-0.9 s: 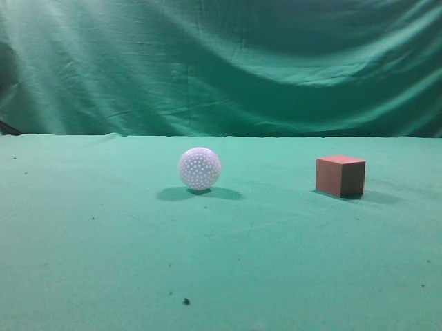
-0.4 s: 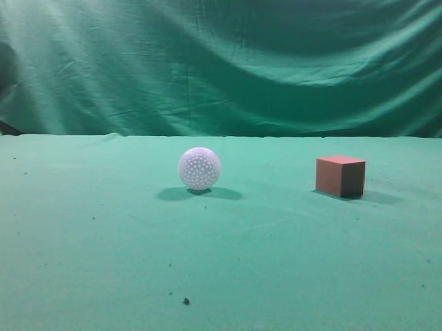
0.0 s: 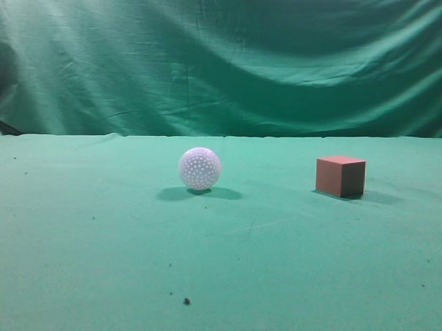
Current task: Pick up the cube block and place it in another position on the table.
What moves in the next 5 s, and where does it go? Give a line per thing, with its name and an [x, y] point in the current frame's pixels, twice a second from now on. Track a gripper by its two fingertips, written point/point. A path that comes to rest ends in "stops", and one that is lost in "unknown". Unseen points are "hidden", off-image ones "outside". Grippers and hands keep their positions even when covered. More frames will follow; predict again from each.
red cube block: [340, 176] [340, 176] [340, 176] [340, 176] [340, 176] [340, 176] [337, 175] [364, 125] [373, 124] [374, 138] [376, 152]
black robot gripper: outside outside outside outside outside [320, 134]/[374, 132] [325, 168]/[358, 164] [353, 127]/[380, 125] [372, 88]/[394, 86] [385, 55]/[403, 55] [399, 22]/[411, 23]

